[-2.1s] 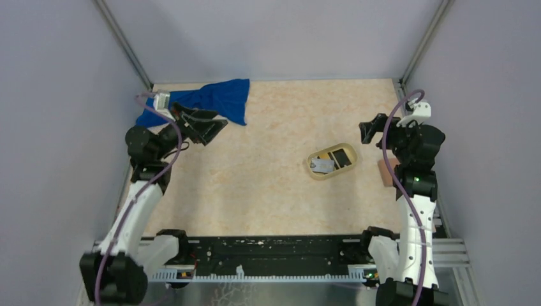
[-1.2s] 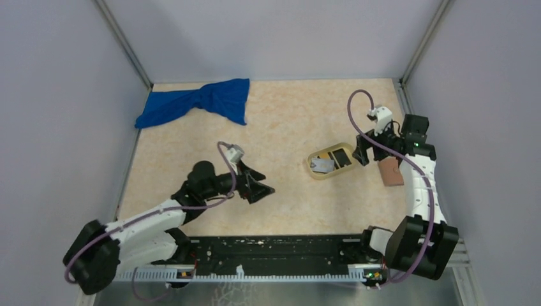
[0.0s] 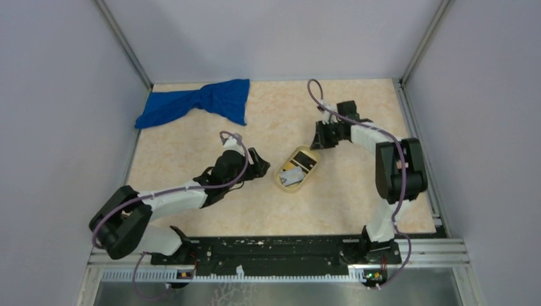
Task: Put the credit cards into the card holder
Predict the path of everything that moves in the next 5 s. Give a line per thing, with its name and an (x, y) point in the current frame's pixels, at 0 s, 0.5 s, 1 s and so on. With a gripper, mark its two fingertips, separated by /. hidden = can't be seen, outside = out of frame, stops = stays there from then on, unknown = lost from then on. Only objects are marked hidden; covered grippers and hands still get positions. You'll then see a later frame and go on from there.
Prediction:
beige oval tray: (297, 168) (285, 170) (285, 170) (285, 170) (285, 170) (285, 170) (275, 167) stops
brown card holder: hidden (391, 172) (391, 172) (391, 172) (360, 172) (317, 181) (303, 182) (303, 182) (304, 181) (307, 180) (311, 181)
silver credit card: (292, 176) (283, 179) (283, 179) (283, 179) (283, 179) (283, 179) (273, 176) (271, 174) hidden hidden hidden
black credit card: (303, 161) (287, 161) (287, 161) (287, 161) (287, 161) (287, 161) (279, 159) stops
robot's left gripper: (254, 166)/(269, 164) (243, 178)/(258, 179) (249, 177)/(263, 182) (255, 185)/(266, 190) (264, 189)/(272, 195) (288, 196)/(293, 199) (293, 206)/(298, 208) (294, 194)/(303, 194) (298, 188)/(302, 187) stops
robot's right gripper: (310, 148)/(312, 148) (270, 146)/(276, 141) (379, 154)/(399, 148) (387, 179)/(406, 176) (358, 178)/(364, 174) (319, 183)/(323, 181) (309, 182)/(317, 177) (307, 176)/(312, 165) (302, 180)/(305, 172) (307, 173)/(307, 173) (312, 173)/(312, 173)

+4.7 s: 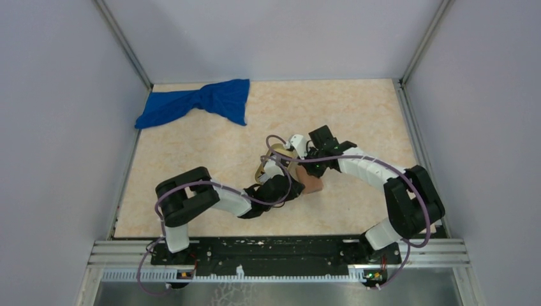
brown card holder: (309, 179) (313, 183) (312, 188) (313, 187) (314, 187) (312, 186) (308, 186) (307, 187) (307, 188) (311, 189) (312, 190)
robot's left gripper: (299, 186)/(302, 185) (295, 188)/(302, 187) (299, 192)/(305, 192) (303, 189)/(307, 189) (304, 189)/(308, 188) (295, 190)/(307, 188) (291, 193)/(306, 193) (287, 195)/(301, 196) (286, 196)/(299, 195) (284, 194)/(291, 195) (298, 190)/(299, 190)
robot's right gripper: (309, 172)/(309, 172) (312, 177)/(312, 177) (311, 181)/(316, 172) (313, 184)/(317, 177) (316, 181)/(316, 181) (318, 173)/(318, 173) (312, 173)/(312, 172) (316, 170)/(316, 170) (318, 171)/(318, 171) (327, 170)/(327, 170) (327, 164)/(338, 152)

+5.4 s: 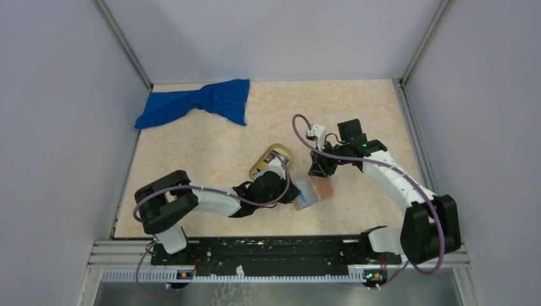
brown card holder: (311, 190) (314, 190) (316, 189) (318, 188) stops
robot's left gripper: (299, 190)/(300, 190) (296, 192)/(300, 192) (301, 191)/(305, 191) (304, 186)/(309, 187) (305, 183)/(310, 183) (308, 184)/(312, 184) (302, 183)/(305, 184) (294, 182)/(299, 184) (260, 164)/(278, 169) (242, 175)/(256, 175) (243, 189)/(252, 186)
robot's right gripper: (309, 172)/(311, 168) (321, 181)/(323, 178) (321, 183)/(323, 181) (319, 178)/(327, 170) (315, 188)/(324, 172) (319, 188)/(330, 174) (326, 181)/(334, 174) (325, 168)/(327, 166) (323, 185)/(324, 183) (280, 163)/(283, 152) (269, 171)/(275, 163)

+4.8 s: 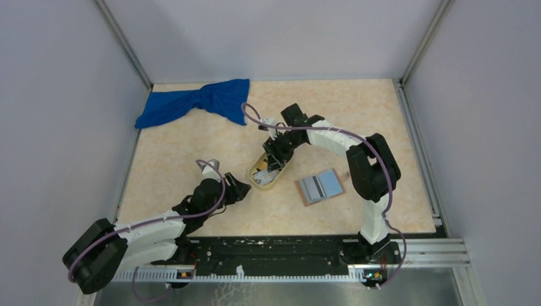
silver credit card: (265, 176) (265, 177) (264, 177) (264, 176) (263, 175) (265, 171) (271, 164) (275, 173) (274, 178) (270, 179) (268, 179)
robot's left gripper: (240, 188)/(250, 186) (248, 186)/(257, 183) (254, 185)/(260, 183) (254, 185)/(260, 183) (254, 184)/(260, 182) (254, 183)/(260, 181) (246, 179)/(259, 182) (254, 178)/(264, 195) (271, 175)/(276, 184) (271, 184)/(271, 184) (271, 180)/(271, 180)
robot's right gripper: (268, 170)/(273, 162) (268, 174)/(275, 166) (266, 176)/(272, 170) (264, 170)/(267, 167) (262, 175)/(264, 173) (266, 172)/(266, 172) (276, 158)/(277, 158) (279, 171)/(279, 171) (278, 175)/(278, 175) (278, 172)/(277, 158) (271, 167)/(271, 164)

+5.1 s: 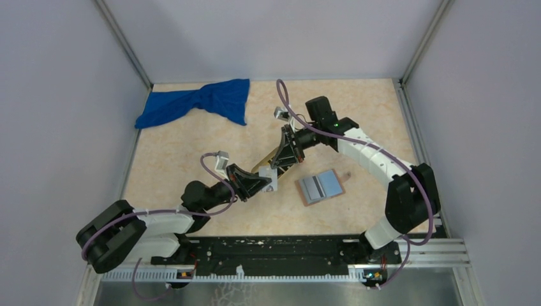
silver credit card: (268, 178) (269, 179) (266, 185) (265, 185) (264, 183) (264, 181) (271, 185) (308, 189) (315, 188) stops
robot's left gripper: (271, 179)/(271, 179) (268, 170)/(273, 181) (272, 181)/(272, 181) (258, 174)/(258, 174) (257, 171)/(259, 175) (259, 178)/(259, 179) (265, 184)/(265, 184) (303, 187)/(303, 187) (314, 184)/(314, 184) stops
robot's right gripper: (270, 166)/(270, 166) (270, 169)/(270, 169) (272, 177)/(270, 167) (271, 188)/(265, 172) (265, 179)/(265, 179) (270, 183)/(270, 183) (283, 174)/(282, 153) (327, 160)/(339, 148) (333, 162)/(342, 155) (335, 164)/(341, 158) (333, 165)/(339, 160)

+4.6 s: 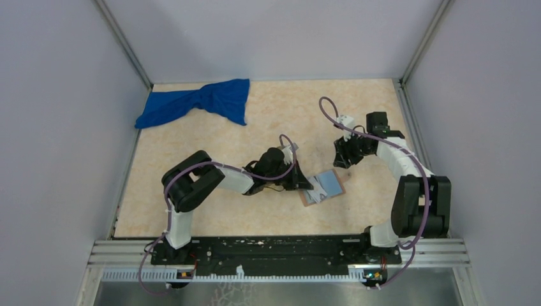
robot's right gripper: (334, 164)/(341, 159) (332, 165)/(339, 160) (332, 165)/(339, 160) (332, 165)/(339, 160) (332, 165)/(339, 160) (326, 171)/(329, 165) (320, 189)/(320, 179) (321, 183)/(322, 174) stops

